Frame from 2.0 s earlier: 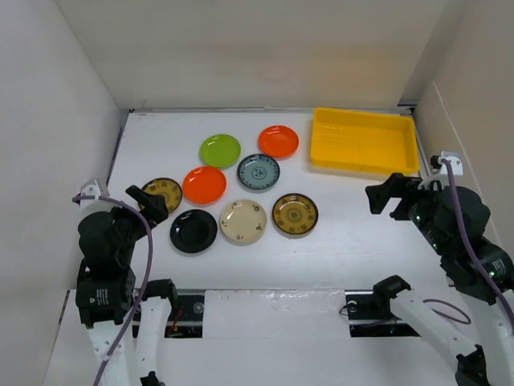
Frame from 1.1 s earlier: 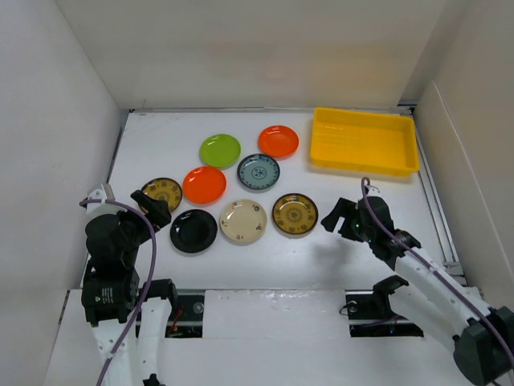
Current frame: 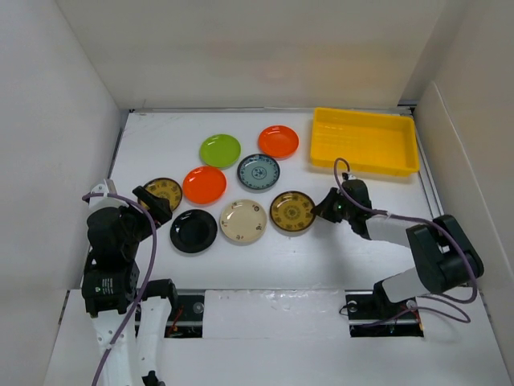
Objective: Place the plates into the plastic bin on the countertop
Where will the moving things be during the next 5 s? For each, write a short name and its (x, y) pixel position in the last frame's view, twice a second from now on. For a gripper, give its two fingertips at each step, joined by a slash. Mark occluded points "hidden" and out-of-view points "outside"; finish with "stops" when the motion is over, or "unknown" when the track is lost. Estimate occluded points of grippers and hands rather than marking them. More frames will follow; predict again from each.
yellow patterned plate: (292, 211) (314, 190) (328, 169) (343, 147) (343, 147) (343, 147) (343, 147) (343, 147) hidden hidden hidden
cream plate: (243, 221) (243, 221) (243, 221) (243, 221) (243, 221) (248, 216) (284, 170) (337, 125) (342, 142) stops
robot's right gripper: (314, 210)/(314, 210) (350, 156)/(350, 156) (360, 133)/(360, 133) (345, 127)/(365, 140) (267, 208)/(283, 207) (260, 216)/(265, 215) (289, 195)/(289, 195) (369, 131)/(369, 131) (355, 140)/(373, 154) (293, 158)/(313, 162) (271, 173)/(284, 177)

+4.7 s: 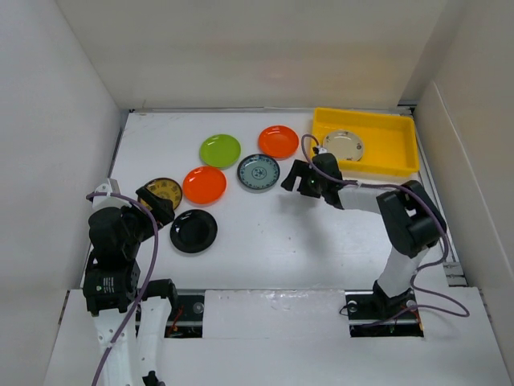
blue patterned plate: (259, 172) (255, 173) (278, 151) (341, 143) (345, 145) (344, 146) (344, 146) (344, 146) (344, 146) (344, 146) hidden
black plate: (194, 231) (194, 231) (194, 231) (194, 231) (194, 231) (194, 231) (193, 232) (214, 208) (292, 145) (353, 138) hidden
robot's right gripper: (282, 184)/(300, 188) (271, 173)/(276, 175) (294, 159)/(294, 159) (367, 144)/(367, 144) (352, 123)/(370, 138) (229, 228)/(247, 224) (214, 230)/(224, 229) (217, 230)/(217, 230) (324, 129)/(324, 129) (370, 148)/(370, 148) (344, 120)/(364, 133)

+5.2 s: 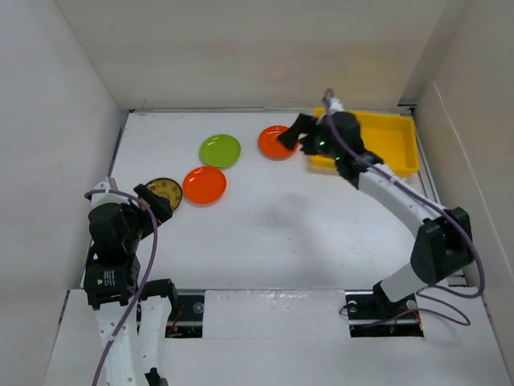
orange plate: (204, 185) (204, 185) (204, 185) (213, 189) (281, 133) (322, 140) (337, 142) stops
green plate: (220, 151) (220, 151) (220, 151) (220, 151) (220, 151) (220, 151) (220, 151) (220, 151) (220, 151) (257, 137) (302, 120)
robot's right gripper: (279, 137)/(299, 141) (224, 183)/(237, 185) (219, 180)/(227, 182) (226, 185)/(226, 185) (331, 123)/(331, 123) (356, 139)/(360, 142) (312, 120)/(332, 131) (247, 155)/(264, 161) (234, 149)/(243, 154) (237, 158)/(237, 158) (310, 126)/(310, 126)

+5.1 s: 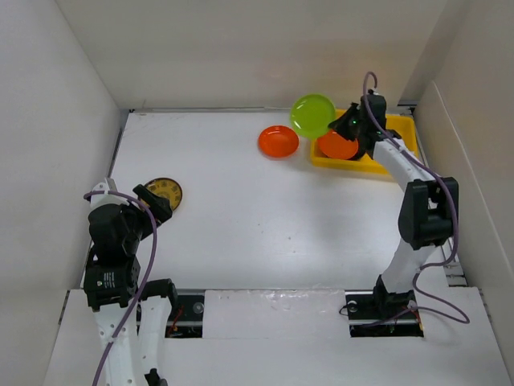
green plate: (312, 116) (343, 128) (341, 140) stops
yellow patterned plate: (161, 196) (161, 196) (161, 196) (161, 196) (161, 196) (161, 196) (161, 196) (160, 197) (212, 174) (345, 117) (348, 145)
robot's left gripper: (140, 217)/(166, 199) (140, 217)/(166, 199) (140, 217)/(166, 199) (140, 217)/(166, 199) (140, 217)/(166, 199) (131, 222)/(154, 198) (129, 220)/(150, 196) (127, 221)/(148, 197) (128, 221)/(150, 197) (155, 192)/(176, 173) (199, 161)/(217, 144)
robot's right gripper: (330, 126)/(330, 126) (360, 137)/(360, 137) (354, 143)/(361, 150) (359, 126)/(376, 142) (266, 163)/(286, 169) (188, 200)/(202, 202) (178, 194)/(187, 197) (181, 196)/(182, 197) (199, 199)/(199, 199) (360, 129)/(360, 129) (364, 155)/(364, 155)

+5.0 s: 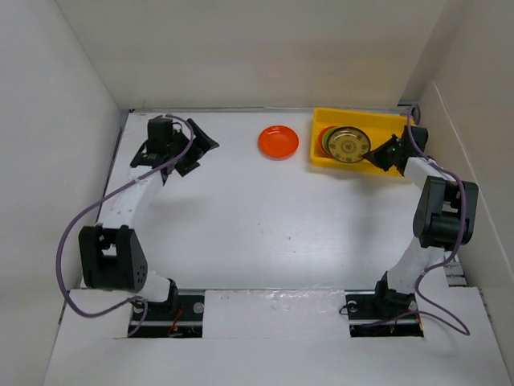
orange plate: (278, 142) (278, 142) (278, 142) (279, 142) (282, 156) (284, 176) (301, 169) (336, 140) (344, 139) stops
robot's left gripper: (199, 161)/(217, 144) (228, 157)/(248, 142) (248, 151)/(266, 138) (262, 145)/(264, 143) (257, 152)/(257, 152) (265, 171)/(265, 171) (265, 175)/(265, 175) (233, 177)/(257, 167) (224, 189)/(249, 181) (219, 190)/(245, 182) (173, 180)/(203, 166)
robot's right gripper: (364, 155)/(364, 155) (361, 136)/(370, 148) (336, 137)/(351, 150) (343, 156)/(357, 166) (331, 166)/(345, 172) (310, 166)/(321, 168) (298, 170)/(298, 170) (351, 139)/(352, 139) (358, 130)/(364, 138) (362, 116)/(377, 133) (327, 140)/(353, 146)

